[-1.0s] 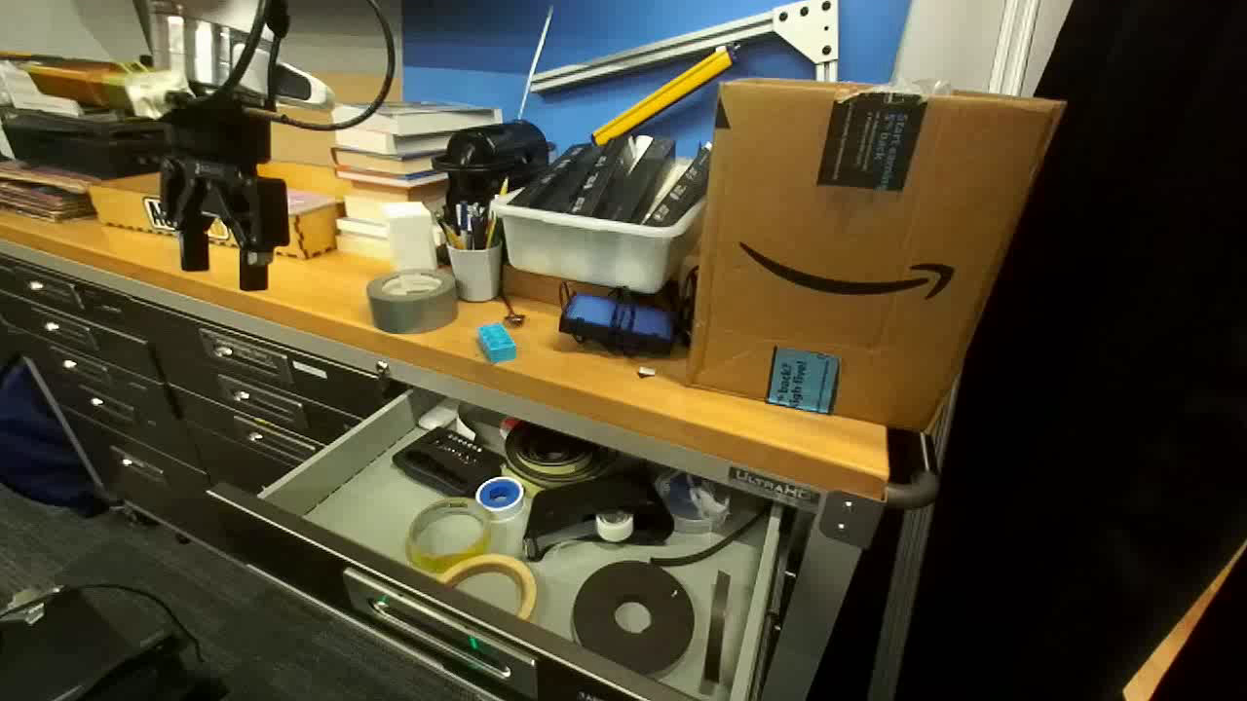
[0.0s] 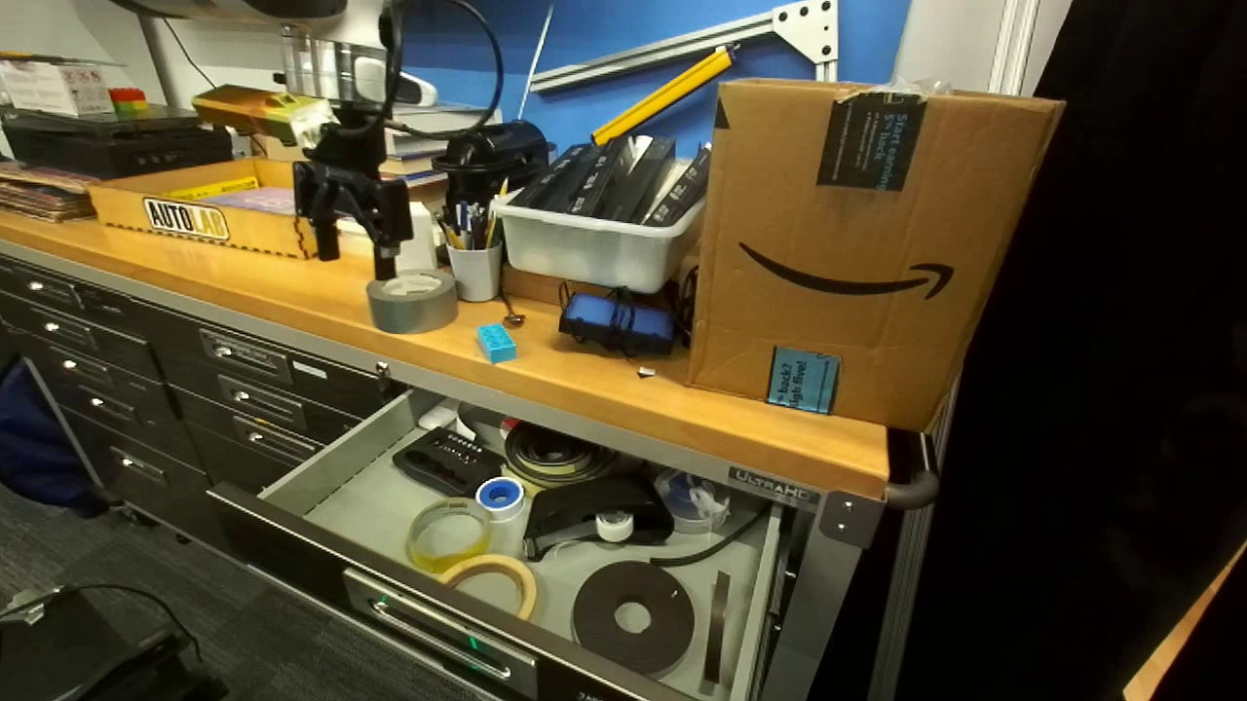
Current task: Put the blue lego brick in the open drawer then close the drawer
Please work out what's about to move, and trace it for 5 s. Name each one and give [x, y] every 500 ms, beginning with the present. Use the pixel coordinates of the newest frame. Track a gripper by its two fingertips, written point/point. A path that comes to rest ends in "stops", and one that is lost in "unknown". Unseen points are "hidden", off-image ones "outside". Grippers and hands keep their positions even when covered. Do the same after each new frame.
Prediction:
blue lego brick: [497, 343] [497, 343] [497, 338] [498, 332] [493, 331] [478, 340] [456, 402] [429, 538] [433, 540] [436, 543] [457, 522]
gripper: [384, 278]/[331, 262] [463, 297]/[414, 275] [510, 334]/[467, 308] [524, 347]/[487, 320] [517, 363]/[488, 338] [496, 364]/[488, 354] [475, 406]/[469, 394] [456, 492]/[449, 456] [424, 596]/[424, 528] outside/[329, 623] [359, 685]/[357, 607]

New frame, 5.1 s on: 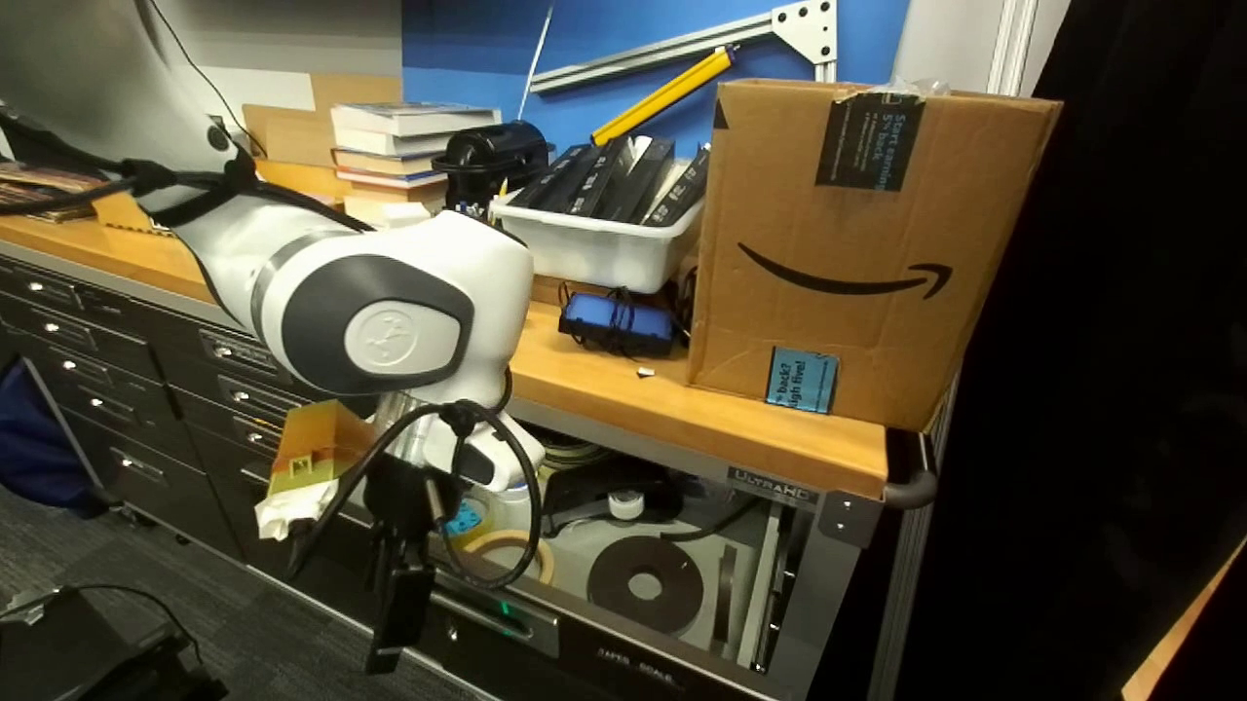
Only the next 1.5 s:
blue lego brick: [460, 518] [513, 443] hidden hidden
black metal drawer with grey interior: [536, 530] [574, 477] [587, 455] [588, 452]
gripper: [377, 670]/[373, 595] [479, 549]/[463, 494] [513, 494]/[494, 446] [465, 438]/[448, 389]

